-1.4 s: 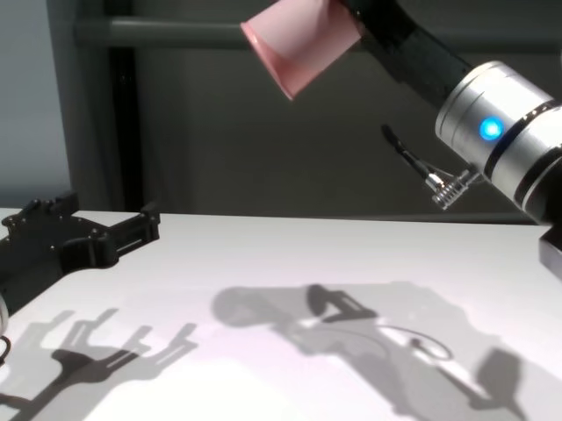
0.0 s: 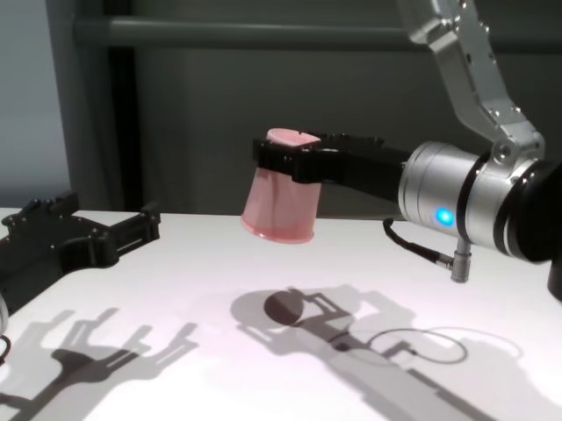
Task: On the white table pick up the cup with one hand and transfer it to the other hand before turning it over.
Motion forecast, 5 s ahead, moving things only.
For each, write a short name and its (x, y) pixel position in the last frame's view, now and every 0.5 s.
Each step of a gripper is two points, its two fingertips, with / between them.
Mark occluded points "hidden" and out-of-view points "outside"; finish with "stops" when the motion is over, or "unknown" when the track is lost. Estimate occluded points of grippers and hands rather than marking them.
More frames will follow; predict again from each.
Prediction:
pink plastic cup: (284, 187) (275, 234) (266, 262) (265, 281) (268, 286) stops
robot's right gripper: (256, 147)/(305, 141) (246, 198)/(293, 186) (237, 228)/(283, 214) (234, 243)/(282, 229) (229, 241)/(288, 225) (233, 221)/(296, 208) (274, 194)/(339, 185) (339, 188)/(405, 179) (384, 201)/(453, 192) (416, 222)/(487, 214) (441, 239)/(515, 232)

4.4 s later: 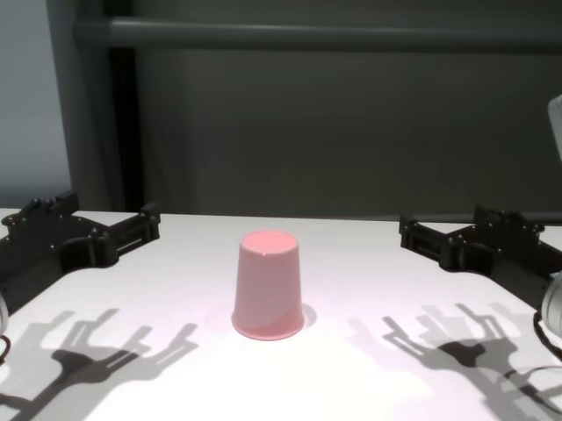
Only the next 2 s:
robot's right gripper: (410, 218)/(481, 209) (437, 236)/(510, 229) (450, 245)/(526, 238) stops

